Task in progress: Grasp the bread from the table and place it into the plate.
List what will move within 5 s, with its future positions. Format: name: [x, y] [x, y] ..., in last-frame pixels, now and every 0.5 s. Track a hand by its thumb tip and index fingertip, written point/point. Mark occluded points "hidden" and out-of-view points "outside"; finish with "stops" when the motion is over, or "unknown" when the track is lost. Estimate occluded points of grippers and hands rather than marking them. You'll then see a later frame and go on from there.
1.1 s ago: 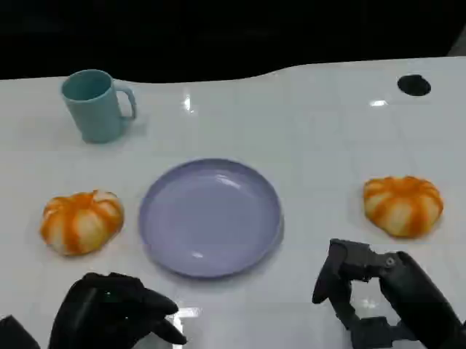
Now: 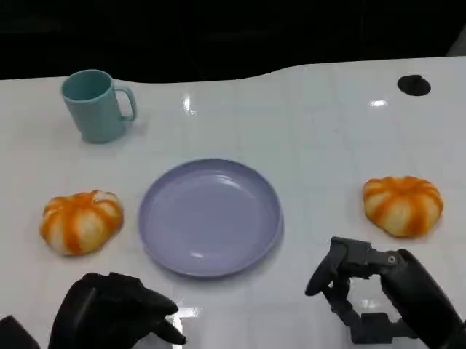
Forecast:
orange striped bread roll: [403, 207] [403, 207] [403, 207] [403, 207] [403, 207] [403, 207] [401, 205] [395, 201] [374, 193] [332, 186] [273, 193]
right robot hand: [325, 288]/[308, 294] [334, 271]/[303, 242] [361, 254]/[322, 200] [394, 245]/[358, 176] [405, 242]/[376, 174] [407, 244]/[382, 182] [404, 239]/[383, 189] [392, 228]/[376, 190] [371, 226]/[357, 193] [335, 225]/[319, 190] [280, 231]/[261, 197]

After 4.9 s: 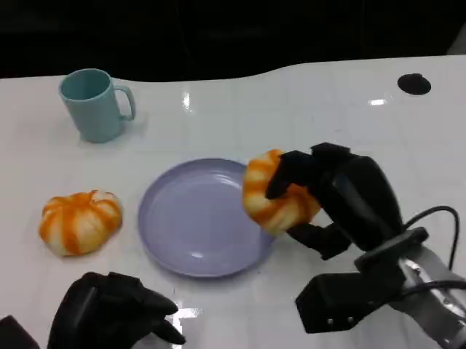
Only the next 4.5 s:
orange striped bread roll: [282, 192] [238, 199] [232, 211] [226, 222] [220, 233] stops
right robot hand: [288, 230]/[270, 195] [245, 236]/[226, 204] [247, 245]/[227, 202] [249, 254]/[227, 200] [251, 263]/[228, 198] [276, 273]/[256, 233] [302, 282]/[284, 267] [322, 290]/[307, 293] stops

